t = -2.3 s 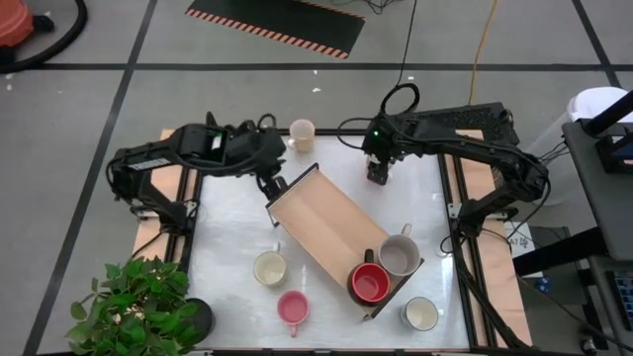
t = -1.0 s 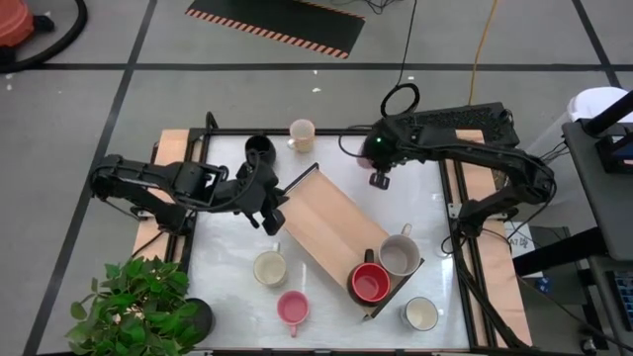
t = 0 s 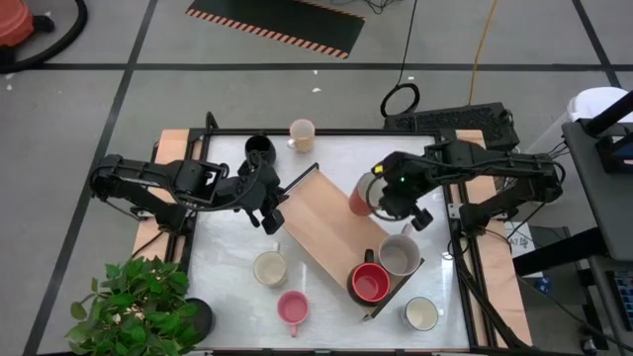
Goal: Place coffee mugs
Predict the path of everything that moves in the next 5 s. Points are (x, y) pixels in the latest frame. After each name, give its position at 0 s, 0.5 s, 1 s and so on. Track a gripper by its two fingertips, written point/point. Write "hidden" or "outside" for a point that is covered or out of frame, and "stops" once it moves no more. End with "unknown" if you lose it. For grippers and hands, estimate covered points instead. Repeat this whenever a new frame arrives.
red mug with white interior: (367, 196) (366, 214) (370, 222) (368, 228) stops
robot's right gripper: (381, 209)/(380, 208) (385, 225)/(384, 224) (390, 229)/(388, 228) (384, 232)/(380, 230) (393, 228)/(387, 222) (389, 205)/(387, 197) (358, 197)/(358, 192) (360, 203)/(360, 203) (369, 202)/(369, 202) (360, 201)/(360, 201) (362, 208)/(362, 208)

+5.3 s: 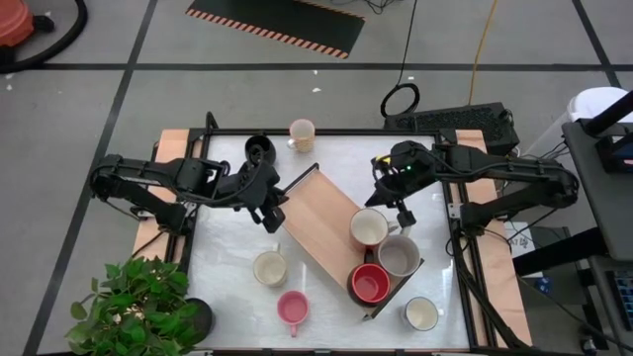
cream mug: (271, 268) (271, 268) (271, 268) (271, 268) (271, 268) (271, 267) (276, 264) (291, 258) (310, 251) (326, 246) (328, 247)
robot's left gripper: (286, 193)/(289, 198) (280, 238)/(281, 245) (280, 262)/(277, 283) (281, 274)/(279, 295) (268, 279)/(268, 292) (268, 280)/(268, 282) (267, 277)/(266, 279) (272, 255)/(271, 257) (293, 256)/(291, 258) (316, 259)/(314, 262) (319, 261)/(317, 264)
robot's right gripper: (365, 204)/(365, 204) (373, 184)/(373, 184) (381, 177)/(381, 177) (384, 179)/(384, 179) (385, 179)/(385, 179) (385, 179)/(385, 179) (388, 174)/(388, 174) (389, 173)/(389, 173) (394, 174)/(394, 174) stops

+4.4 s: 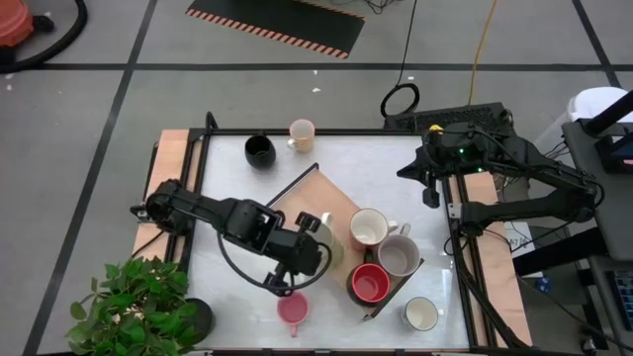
cream mug: (325, 245) (328, 247) (330, 248) (332, 249) (333, 249) (339, 249) stops
robot's left gripper: (313, 259)/(312, 262) (319, 261)/(318, 264) (324, 260)/(321, 267) (325, 246)/(322, 264) (298, 226)/(297, 243) (305, 243)/(304, 252) (322, 246)/(322, 254) (319, 251)/(319, 258) (299, 270)/(301, 277) (276, 285)/(285, 290) (275, 292)/(291, 299)

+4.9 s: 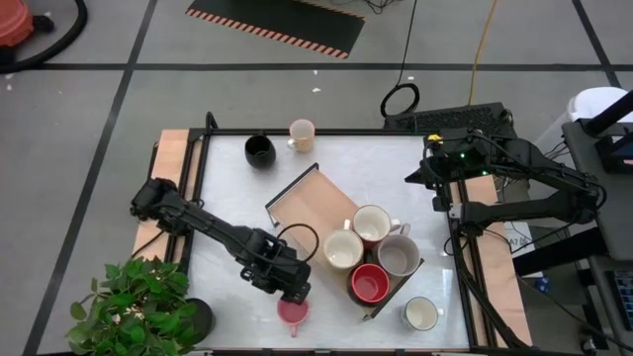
pink mug: (293, 310) (291, 308) (287, 306) (293, 273) (301, 232) (310, 191) (332, 170) (349, 156) (344, 170) (342, 190) (341, 199)
robot's left gripper: (275, 292)/(291, 300) (278, 299)/(289, 304) (280, 296)/(281, 297) (271, 267)/(272, 268) (280, 224)/(281, 225) (299, 178)/(300, 179) (323, 161)/(324, 162) (339, 135)/(340, 136) (330, 155)/(331, 156) (335, 178)/(336, 180) (333, 183)/(334, 186)
robot's right gripper: (405, 180)/(405, 180) (405, 180)/(405, 180) (403, 179)/(403, 179) (393, 174)/(393, 174) (389, 169)/(389, 169) (379, 153)/(379, 153) (372, 153)/(372, 153) (379, 143)/(379, 143) (403, 135)/(403, 135) stops

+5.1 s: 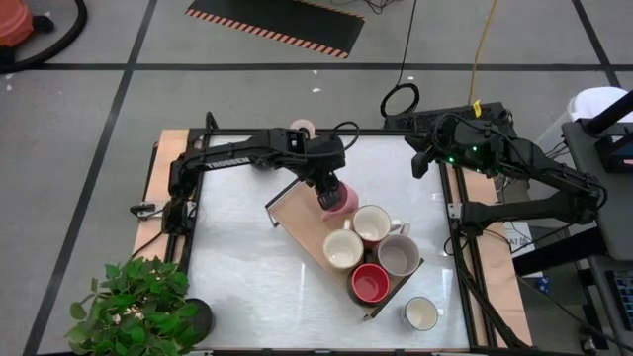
pink mug: (340, 200) (340, 200) (340, 198) (342, 196) (343, 194) (344, 192) (347, 194) (355, 198) stops
robot's left gripper: (333, 183)/(334, 186) (332, 186)/(333, 188) (329, 184)/(334, 191) (323, 176)/(331, 186) (316, 145)/(321, 151) (325, 166)/(328, 169) (330, 181)/(332, 185) (337, 188)/(338, 191) (332, 182)/(334, 186) (316, 171)/(318, 174) (306, 167)/(308, 170)
robot's right gripper: (405, 137)/(405, 137) (405, 137)/(405, 137) (405, 138)/(405, 138) (407, 140)/(407, 140) (406, 142)/(406, 142) (406, 142)/(406, 142) (406, 142)/(406, 142) (406, 142)/(406, 142) (400, 159)/(400, 159) (399, 166)/(399, 166) (387, 170)/(387, 170)

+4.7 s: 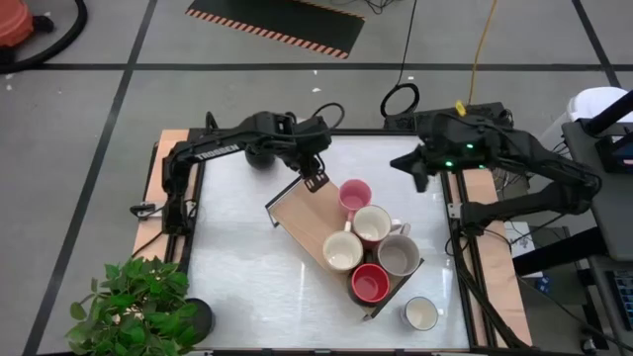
black mug: (260, 151) (260, 151) (260, 151) (260, 151) (260, 151) (260, 151) (260, 151) (258, 152) (242, 142) (259, 173) (286, 214)
robot's left gripper: (313, 166)/(315, 170) (301, 163)/(303, 167) (300, 163)/(302, 167) (289, 159)/(291, 163) (262, 156)/(265, 159) (253, 148)/(262, 160) (257, 158)/(264, 169) (262, 167)/(263, 170) (255, 154)/(256, 155) (269, 176)/(269, 177) (287, 241)/(286, 242)
robot's right gripper: (389, 163)/(389, 163) (404, 166)/(404, 166) (432, 229)/(432, 229) (440, 255)/(440, 255) (437, 256)/(437, 256) (437, 262)/(437, 262) (435, 260)/(435, 260) (436, 260)/(436, 260) (436, 251)/(436, 251) (427, 233)/(427, 233) (425, 229)/(425, 229)

